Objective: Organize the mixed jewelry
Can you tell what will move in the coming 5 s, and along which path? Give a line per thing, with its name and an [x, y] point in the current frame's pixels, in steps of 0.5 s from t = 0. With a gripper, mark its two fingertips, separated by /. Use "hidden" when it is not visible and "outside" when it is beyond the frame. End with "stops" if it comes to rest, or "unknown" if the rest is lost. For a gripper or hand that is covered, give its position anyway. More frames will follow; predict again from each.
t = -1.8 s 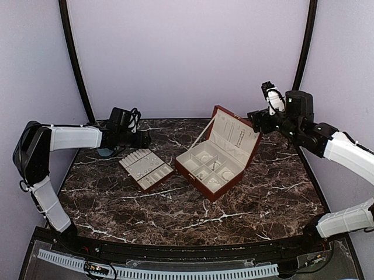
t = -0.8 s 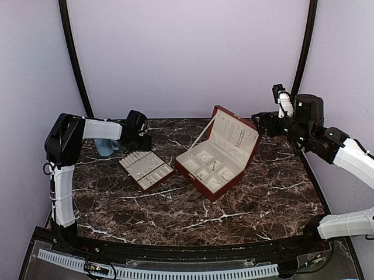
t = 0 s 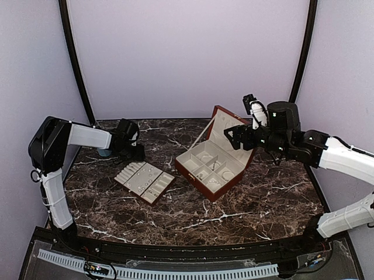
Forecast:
cream jewelry tray with red rim: [144, 182] [149, 191] [154, 200] [155, 202] [155, 202] [155, 202] [155, 202] [155, 203] [154, 204] [155, 204] [155, 200]
robot's left gripper: [134, 158]/[145, 158] [131, 176]/[142, 175] [127, 176]/[141, 174] [117, 131]/[133, 130] [111, 131]/[127, 133] [109, 129]/[126, 131] [109, 129]/[125, 131] [107, 129]/[124, 130] stops
robot's right gripper: [225, 131]/[244, 126] [210, 144]/[228, 143] [196, 179]/[209, 178] [183, 202]/[193, 201] [180, 214]/[188, 213] [181, 216]/[187, 215] [182, 215]/[187, 214] [183, 214]/[186, 213] [184, 213]/[185, 213] [186, 212]/[187, 212] [185, 209]/[185, 209]

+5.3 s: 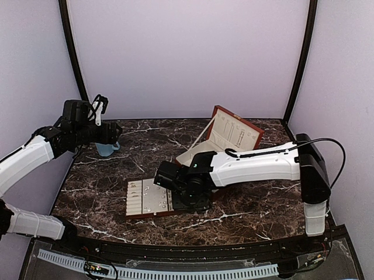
cream jewelry tray with red rim: [155, 197] [158, 190] [169, 178] [187, 175] [201, 173] [210, 168] [213, 165] [213, 163] stops
robot's right gripper: [185, 205]/[185, 205] [188, 198]/[189, 198] [200, 190]/[200, 190] [214, 189]/[215, 189] [228, 191]/[228, 191] [232, 188]/[233, 188] [232, 186]/[232, 186] [229, 186]/[229, 186] [227, 184]/[227, 184] [223, 181]/[224, 182] [223, 184]/[223, 184]

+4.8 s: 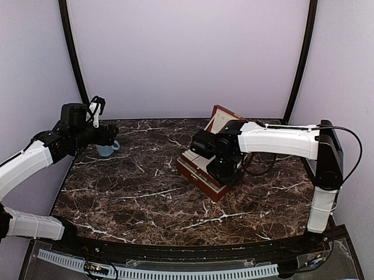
robot's left gripper: [99, 127]/[117, 130] [99, 126]/[117, 129] [99, 126]/[117, 129] [98, 126]/[117, 129] [98, 126]/[117, 129] [98, 126]/[117, 129] [98, 126]/[117, 129] [100, 127]/[118, 130] [101, 123]/[119, 126] [98, 121]/[112, 118] [89, 121]/[106, 120]
robot's right gripper: [223, 182]/[223, 182] [223, 185]/[223, 185] [223, 185]/[223, 185] [222, 185]/[222, 185] [221, 185]/[221, 185] [216, 182]/[222, 187] [219, 177]/[226, 184] [229, 160]/[240, 168] [242, 116]/[268, 121] [257, 114]/[274, 119] [249, 122]/[261, 126]

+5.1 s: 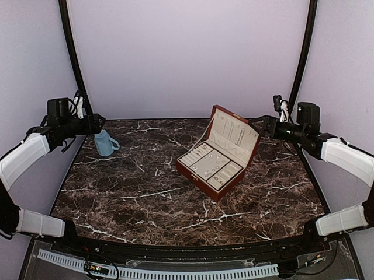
red jewelry box with hinged lid: [219, 155] [219, 155] [218, 156] [215, 157] [212, 166] stops
robot's left gripper: [88, 121]/[105, 120] [87, 121]/[104, 120] [87, 121]/[104, 121] [87, 122]/[104, 121] [87, 122]/[104, 121] [87, 123]/[104, 122] [87, 123]/[104, 122] [86, 122]/[103, 121] [85, 122]/[101, 120] [81, 139]/[98, 131] [77, 158]/[95, 152]
robot's right gripper: [248, 123]/[261, 126] [250, 123]/[263, 126] [247, 129]/[258, 132] [241, 137]/[246, 139] [230, 148]/[236, 151] [209, 149]/[220, 148] [200, 163]/[208, 160] [199, 164]/[208, 162] [193, 163]/[211, 159] [231, 127]/[250, 129] [283, 133]/[300, 141]

